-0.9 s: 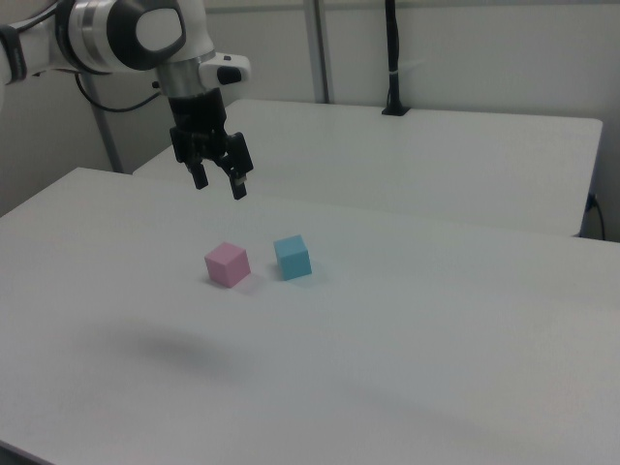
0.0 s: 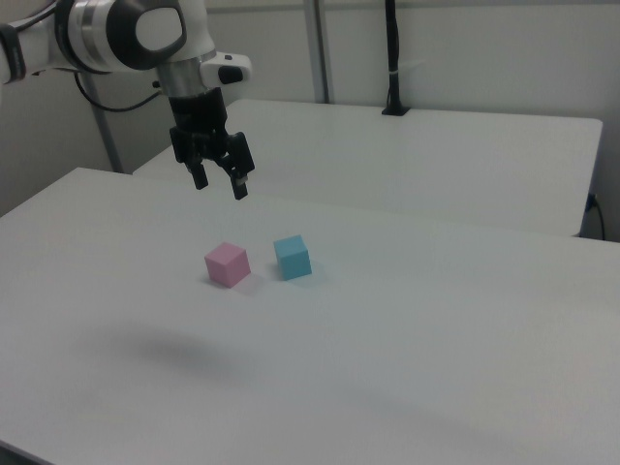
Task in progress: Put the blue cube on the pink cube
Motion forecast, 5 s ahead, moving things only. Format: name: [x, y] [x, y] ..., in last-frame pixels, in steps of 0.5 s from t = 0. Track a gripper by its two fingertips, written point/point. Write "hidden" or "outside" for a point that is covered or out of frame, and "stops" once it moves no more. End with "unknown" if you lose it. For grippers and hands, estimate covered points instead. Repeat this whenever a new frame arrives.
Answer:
blue cube: [293, 258] [293, 258] [293, 258] [293, 258] [293, 258] [290, 258] [286, 258] [257, 249] [228, 239] [215, 235] [222, 239]
gripper: [242, 197]/[206, 188] [270, 206]/[226, 206] [305, 243]/[264, 246] [315, 245]/[277, 250] [313, 248]/[274, 252] [312, 245]/[274, 249] [308, 262]/[275, 265] [295, 228]/[270, 228] [235, 228]/[214, 223] [224, 241]/[205, 235] [236, 242]/[210, 236]

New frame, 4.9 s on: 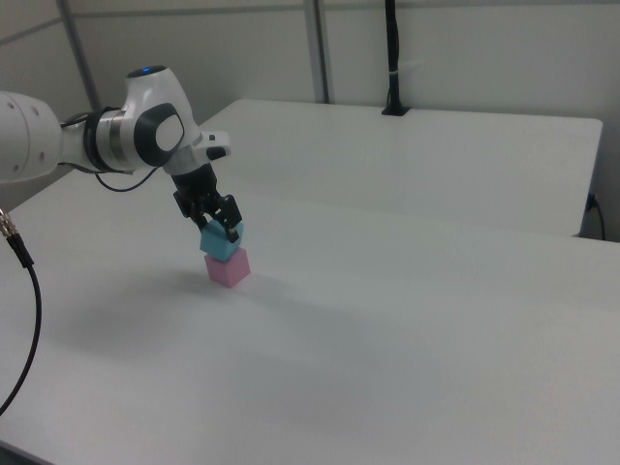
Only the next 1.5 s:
gripper: [235, 241]/[210, 235] [238, 236]/[208, 230] [237, 202]/[202, 198] [256, 195]/[215, 188]

